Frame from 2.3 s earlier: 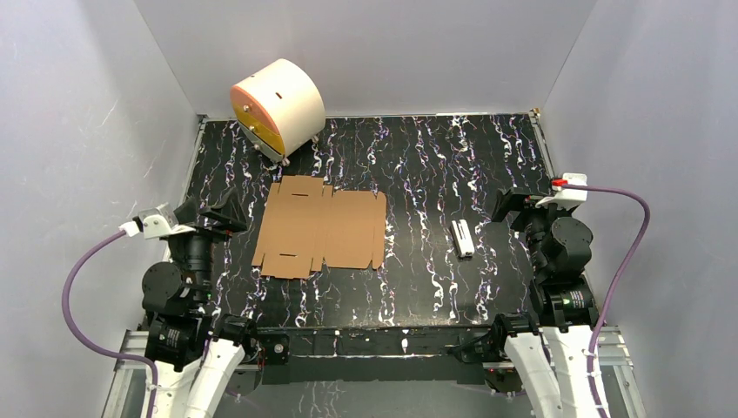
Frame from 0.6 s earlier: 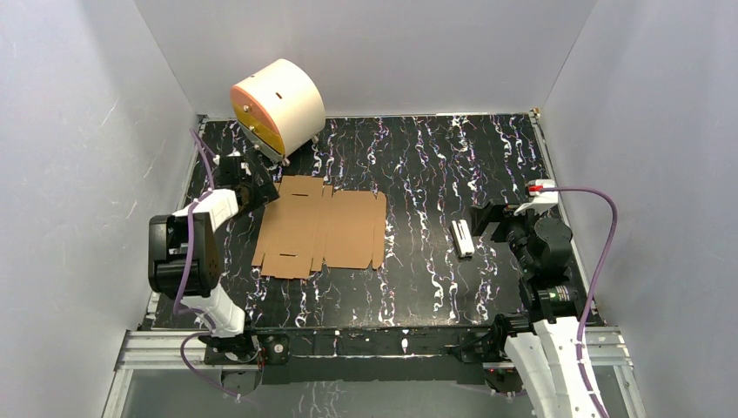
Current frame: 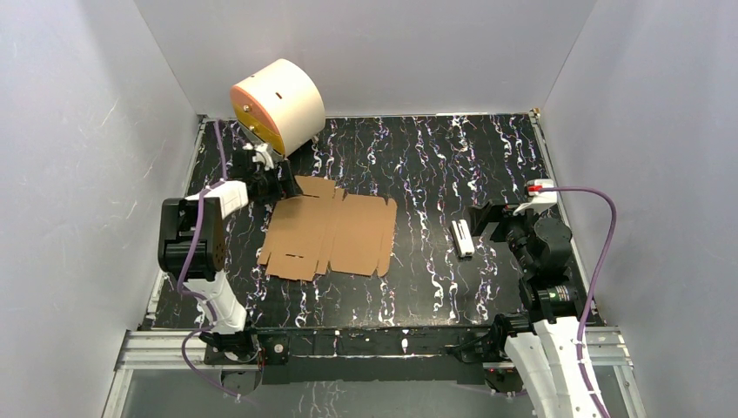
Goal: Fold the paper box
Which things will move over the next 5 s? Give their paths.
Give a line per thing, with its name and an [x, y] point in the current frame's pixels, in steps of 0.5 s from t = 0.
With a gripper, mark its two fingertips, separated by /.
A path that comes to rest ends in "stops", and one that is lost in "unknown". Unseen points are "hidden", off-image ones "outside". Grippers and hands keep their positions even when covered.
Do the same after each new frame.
flat brown cardboard box blank: [327, 230] [356, 247] [363, 253] stops
robot's left gripper: [279, 200]/[303, 193] [318, 208]/[342, 209] [310, 191]/[337, 190] [291, 217]/[319, 209] [281, 251]/[307, 234] [285, 255]/[311, 240] [283, 249]/[309, 234] [283, 248]/[309, 233] [287, 262]/[310, 246] [297, 278]/[317, 260] [298, 266]/[319, 248]
robot's right gripper: [470, 206]/[502, 206] [461, 210]/[492, 208] [447, 209]/[475, 205] [427, 205]/[451, 200] [408, 218]/[431, 212] [410, 224]/[434, 218] [419, 218]/[446, 210] [425, 219]/[452, 212] [415, 229]/[440, 224] [416, 238]/[439, 233] [413, 244]/[436, 238]

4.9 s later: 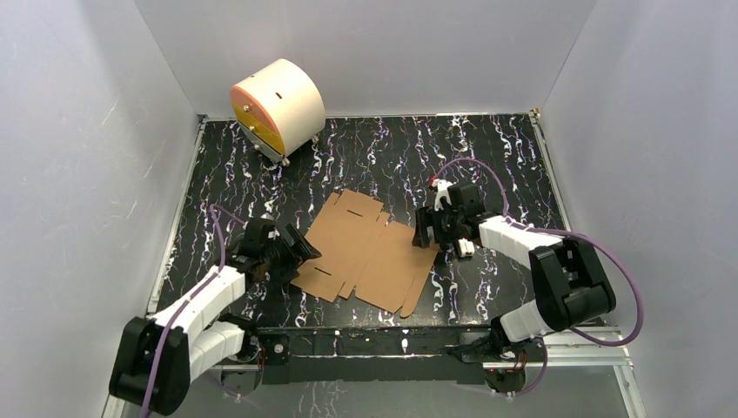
robot's left gripper: [298, 272]/[318, 253] [298, 235]/[322, 219] [287, 219]/[312, 202] [279, 248]/[305, 231] [279, 247]/[306, 230] [274, 245]/[297, 225] [282, 236]/[301, 218] [284, 222]/[303, 205] [288, 219]/[308, 204] [288, 212]/[305, 200] [295, 210]/[307, 201]
robot's right gripper: [413, 242]/[436, 237] [412, 259]/[434, 255] [411, 254]/[436, 248] [407, 254]/[430, 248] [398, 278]/[421, 269] [409, 231]/[437, 224] [401, 202]/[423, 199] [387, 196]/[401, 194] [395, 218]/[408, 216] [390, 214]/[405, 211] [375, 225]/[389, 221]

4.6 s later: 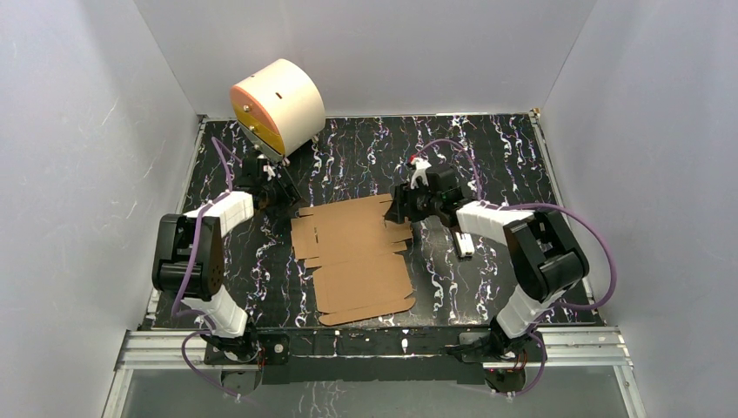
robot's left gripper: [289, 211]/[305, 199] [297, 211]/[308, 203] [300, 207]/[309, 200] [312, 206]/[324, 199] [291, 209]/[303, 199] [295, 213]/[306, 203] [296, 214]/[306, 206] [304, 214]/[308, 211] [318, 210]/[320, 208] [314, 213]/[321, 210] [282, 209]/[304, 205]
robot's right gripper: [385, 216]/[400, 213] [374, 225]/[388, 221] [372, 226]/[386, 222] [370, 226]/[385, 221] [370, 226]/[385, 221] [370, 226]/[385, 221] [370, 226]/[385, 221] [370, 226]/[385, 222] [370, 226]/[385, 222] [372, 225]/[388, 220] [384, 218]/[403, 211]

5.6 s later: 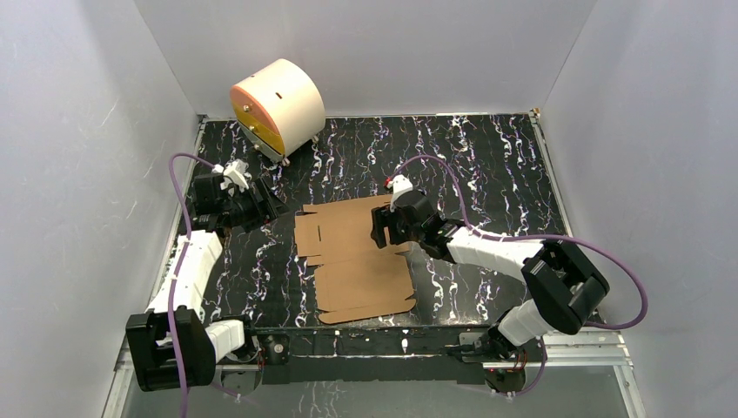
robot's left gripper: [272, 218]/[290, 208] [274, 220]/[293, 210] [289, 204]/[306, 194] [299, 207]/[308, 201] [303, 207]/[310, 203] [307, 208]/[310, 206] [320, 199]/[321, 199] [323, 200]/[325, 199] [294, 201]/[304, 198] [292, 238]/[305, 230] [298, 240]/[310, 231]
robot's right gripper: [373, 234]/[394, 225] [378, 224]/[403, 215] [382, 223]/[407, 213] [377, 229]/[401, 218] [372, 227]/[396, 216] [372, 228]/[395, 217] [373, 225]/[396, 215] [373, 224]/[395, 215] [371, 225]/[395, 215] [375, 238]/[398, 228] [375, 237]/[398, 227]

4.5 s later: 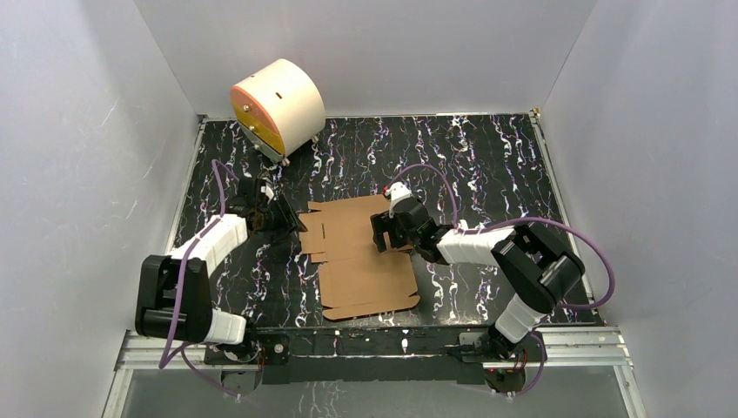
robot's left gripper: [293, 237]/[305, 229] [298, 240]/[310, 231] [305, 237]/[311, 233] [312, 234]/[313, 234] [309, 236]/[310, 236] [315, 232]/[320, 232] [327, 228]/[333, 228] [328, 228]/[337, 228] [312, 233]/[329, 231] [304, 258]/[322, 250] [309, 255]/[323, 245]

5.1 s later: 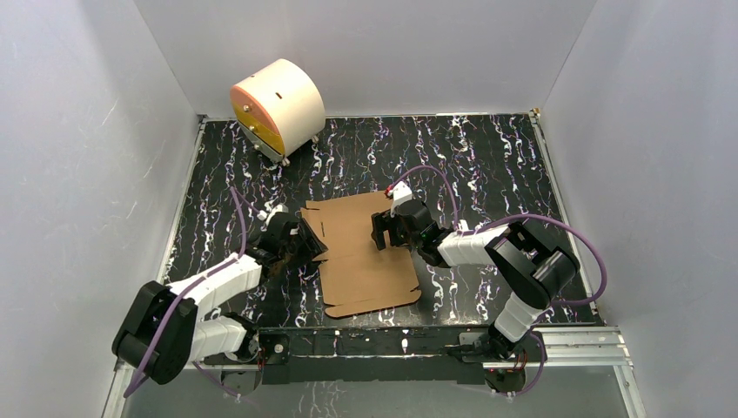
robot's left gripper: [310, 257]/[324, 247] [312, 258]/[324, 250] [320, 245]/[327, 241] [316, 246]/[326, 241] [308, 255]/[318, 249] [313, 254]/[320, 250] [321, 248]/[322, 247] [325, 245]/[326, 244] [322, 245]/[327, 245] [300, 215]/[328, 209] [309, 204]/[338, 195]
robot's right gripper: [372, 235]/[395, 225] [372, 235]/[395, 225] [372, 235]/[395, 225] [372, 235]/[395, 225] [372, 235]/[395, 225] [372, 235]/[395, 225] [372, 235]/[394, 224] [371, 234]/[394, 224] [371, 235]/[394, 225] [371, 219]/[397, 208] [395, 194]/[421, 190]

